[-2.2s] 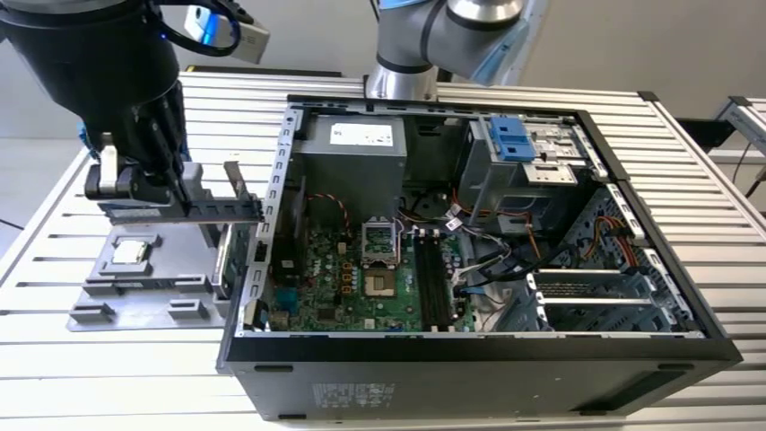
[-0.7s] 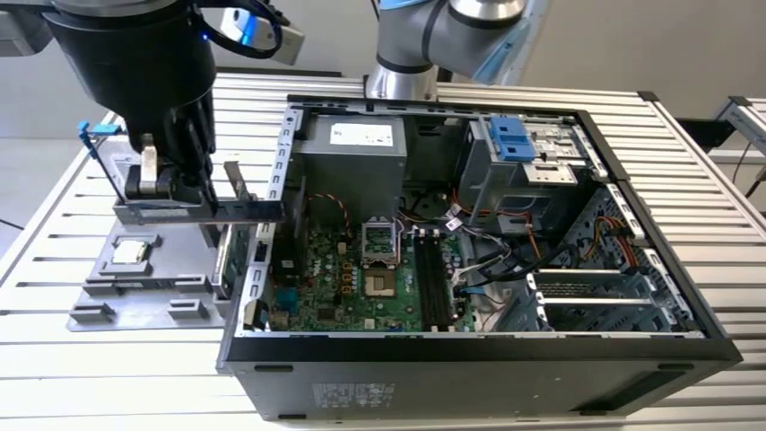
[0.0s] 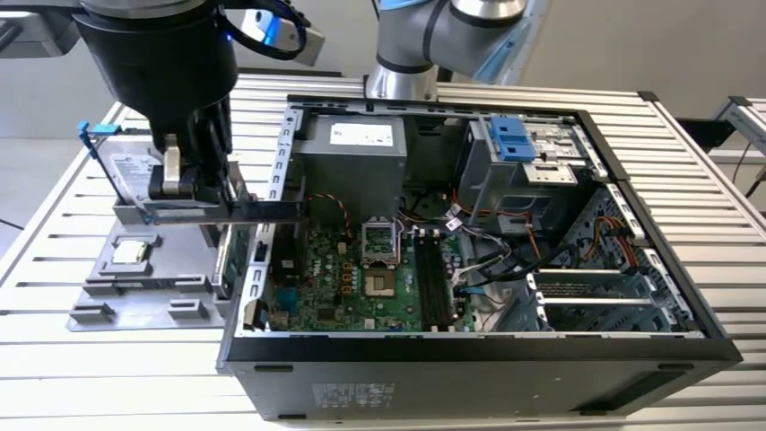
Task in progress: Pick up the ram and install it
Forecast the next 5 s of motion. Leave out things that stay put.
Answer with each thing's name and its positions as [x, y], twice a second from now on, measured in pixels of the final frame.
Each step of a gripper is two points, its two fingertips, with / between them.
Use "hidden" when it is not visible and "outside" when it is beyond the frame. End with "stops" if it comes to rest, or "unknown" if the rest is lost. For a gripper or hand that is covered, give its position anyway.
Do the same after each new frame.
RAM stick: [224, 212] [235, 212] [246, 212] [256, 212] [267, 212] [278, 212] [289, 212] [301, 212] [311, 212] [322, 212] [333, 212]
gripper: [222, 210]/[222, 210] [233, 210]/[233, 210] [244, 210]/[244, 210] [255, 210]/[255, 210] [266, 210]/[266, 210] [276, 210]/[276, 210] [287, 211]/[287, 211] [298, 211]/[298, 211] [309, 211]/[309, 211] [319, 211]/[319, 211] [329, 211]/[329, 211]

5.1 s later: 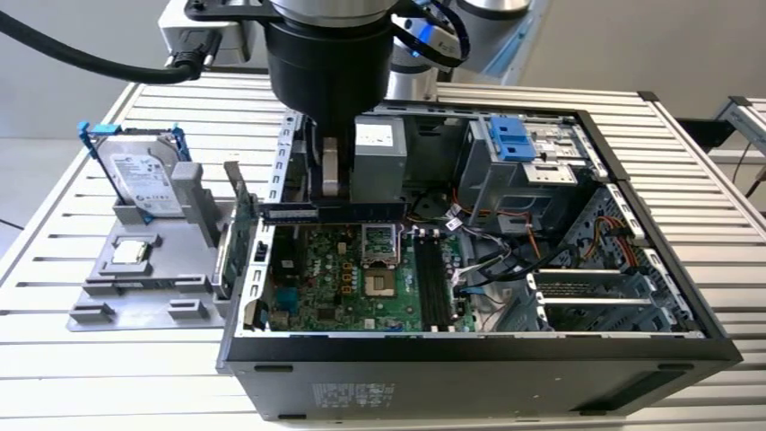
RAM stick: [335, 212] [347, 212] [361, 212] [373, 212] [384, 212] [397, 212] [409, 212] [421, 212] [432, 212] [443, 213] [454, 213]
gripper: [331, 211]/[331, 211] [341, 211]/[341, 211] [354, 211]/[354, 211] [370, 211]/[370, 211] [381, 211]/[381, 211] [392, 212]/[392, 212] [404, 212]/[404, 212] [415, 212]/[415, 212] [426, 212]/[426, 212] [437, 212]/[437, 212] [448, 212]/[448, 212]

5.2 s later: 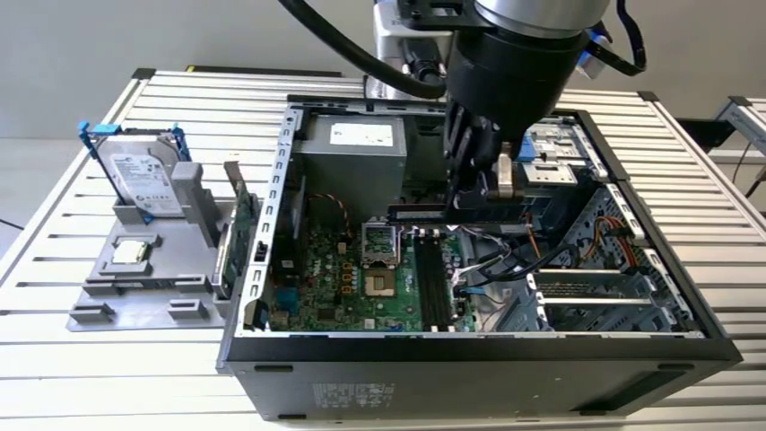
RAM stick: [458, 213] [469, 213] [479, 213] [490, 213] [498, 213] [501, 213] stops
gripper: [452, 212]/[452, 212] [464, 212]/[464, 212] [474, 212]/[474, 212] [483, 212]/[483, 212] [490, 212]/[490, 212] [493, 212]/[493, 212] stops

